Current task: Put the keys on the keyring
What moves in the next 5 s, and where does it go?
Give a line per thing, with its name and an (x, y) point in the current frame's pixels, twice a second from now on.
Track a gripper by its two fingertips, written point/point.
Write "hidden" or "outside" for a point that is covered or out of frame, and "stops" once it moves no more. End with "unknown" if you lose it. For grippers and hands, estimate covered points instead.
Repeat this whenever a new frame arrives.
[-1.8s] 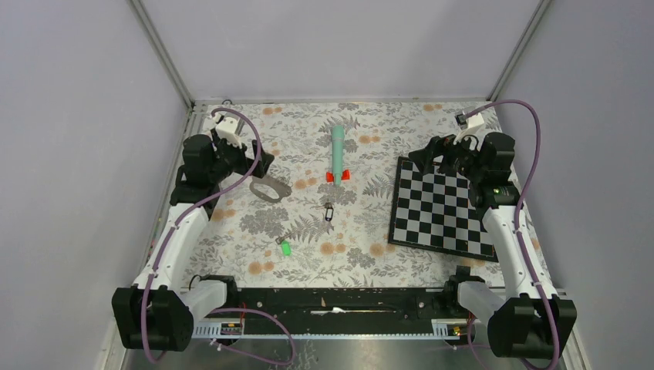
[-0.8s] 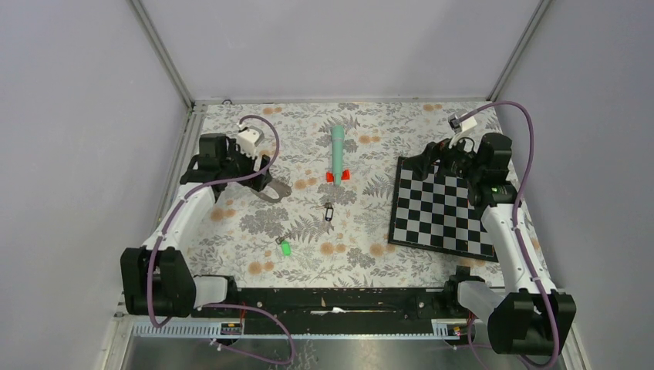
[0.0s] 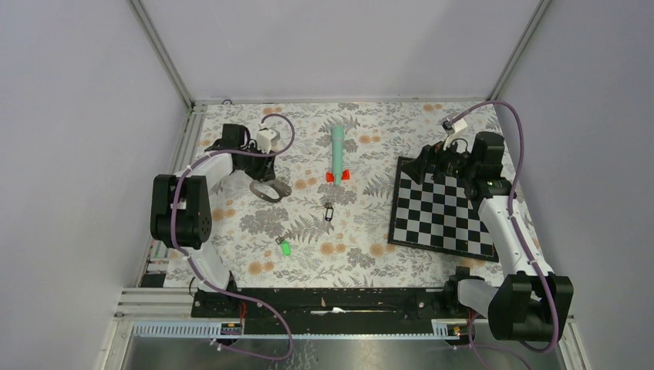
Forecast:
large flat metal keyring: (270, 189) (270, 189) (270, 189) (276, 190) (291, 177) (328, 183) (346, 196) stops
robot's left gripper: (269, 173)/(275, 177) (266, 171)/(272, 175) (266, 173)/(270, 176) (272, 174)/(273, 174) (293, 161)/(294, 161) (330, 167)/(330, 167) (348, 180)/(348, 180) (351, 182)/(351, 182) (351, 183)/(351, 184) (351, 184)/(351, 184) (331, 175)/(332, 184)
robot's right gripper: (401, 166)/(420, 156) (400, 170)/(418, 159) (400, 171)/(418, 161) (400, 172)/(417, 161) (380, 168)/(393, 152) (355, 173)/(357, 160) (352, 183)/(352, 175) (352, 182)/(352, 179) (352, 184)/(352, 182) (352, 183)/(352, 183) (348, 177)/(348, 177)

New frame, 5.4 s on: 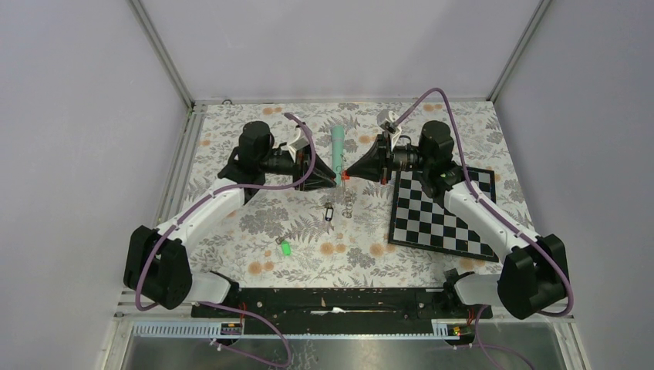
large flat metal keyring: (347, 196) (346, 195) (343, 195) (343, 195) (343, 195) (343, 193) (337, 194) (334, 199) (339, 203) (331, 205) (326, 208)
robot's left gripper: (337, 176)/(337, 183) (338, 173)/(338, 180) (339, 171)/(339, 179) (342, 175)/(342, 178) (343, 177)/(343, 178) (339, 172)/(339, 172) (330, 174)/(330, 175) (328, 182)/(328, 182) (338, 193)/(338, 193) (327, 203)/(327, 203) (320, 201)/(320, 201)
robot's right gripper: (346, 172)/(346, 172) (345, 171)/(345, 171) (344, 172)/(344, 172) (344, 173)/(344, 173) (345, 173)/(345, 173) (350, 191)/(351, 183) (353, 196)/(353, 187) (352, 194)/(353, 187) (349, 198)/(349, 192) (353, 203)/(353, 197) (357, 210)/(357, 204)

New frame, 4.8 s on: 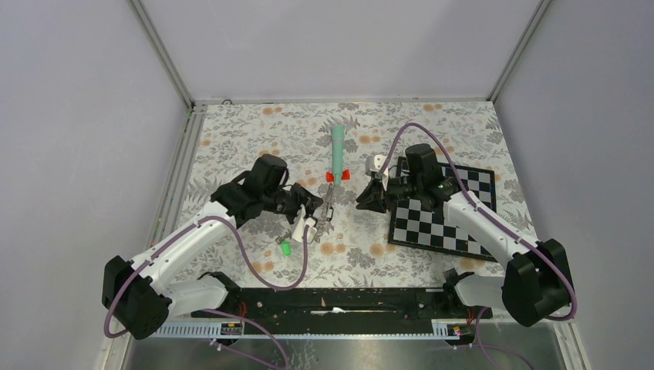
large flat metal keyring: (326, 207) (327, 211) (335, 208) (338, 213) (340, 219) (347, 215) (355, 210) (355, 219) (355, 223) stops
robot's left gripper: (322, 203)/(322, 203) (321, 201)/(321, 202) (335, 209)/(335, 209) (339, 208)/(339, 208) (340, 208)/(340, 209) (341, 205)/(340, 210) (341, 191)/(337, 215) (342, 198)/(338, 219) (348, 210)/(344, 226) (350, 212)/(349, 217) (348, 213)/(348, 214)
robot's right gripper: (356, 207)/(356, 202) (355, 208)/(355, 203) (346, 211)/(345, 207) (345, 212)/(344, 208) (342, 212)/(342, 207) (343, 207)/(343, 207) (356, 203)/(356, 203) (357, 214)/(357, 214) stops

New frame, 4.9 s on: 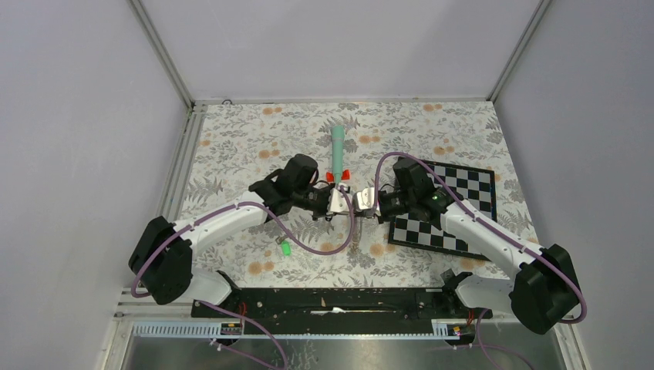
large flat metal keyring: (357, 227) (352, 221) (354, 225) (356, 224) (356, 218) (355, 217) (356, 217) (359, 221) (365, 222) stops
robot's left gripper: (348, 213)/(348, 214) (348, 202)/(348, 215) (345, 192)/(345, 211) (349, 197)/(348, 217) (349, 190)/(352, 208) (346, 183)/(350, 201) (345, 174)/(350, 192) (322, 168)/(329, 192) (316, 184)/(318, 209) (330, 176)/(323, 193) (336, 195)/(329, 204)
robot's right gripper: (354, 215)/(354, 215) (355, 215)/(355, 215) (355, 214)/(355, 214) (357, 213)/(357, 213) (357, 210)/(357, 210) (357, 210)/(357, 210) (357, 211)/(357, 211) (357, 211)/(357, 211) (361, 214)/(361, 214) (368, 212)/(368, 212) (371, 212)/(371, 212)

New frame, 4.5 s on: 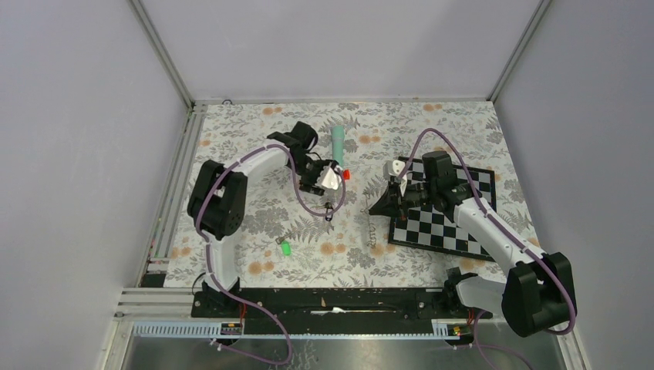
key with black tag: (328, 213) (328, 213) (328, 213) (331, 212) (334, 205) (343, 188) (345, 194) (340, 208) (325, 226) (323, 233) (323, 233)
robot's left gripper: (332, 180)/(324, 195) (335, 195)/(328, 203) (331, 196)/(327, 201) (331, 201)/(330, 202) (329, 196)/(329, 196) (335, 180)/(335, 181) (339, 187)/(339, 187) (330, 203)/(330, 203) (315, 221)/(315, 222) stops

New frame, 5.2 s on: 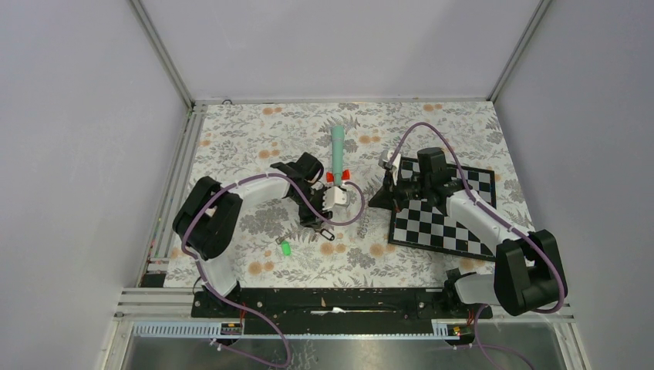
robot's left gripper: (321, 216)/(320, 229) (326, 221)/(325, 230) (319, 221)/(319, 223) (318, 212)/(317, 221) (318, 216)/(317, 226) (316, 212)/(317, 221) (318, 217)/(321, 224) (318, 216)/(321, 222) (314, 210)/(318, 215) (315, 217)/(319, 220) (317, 219)/(319, 221)

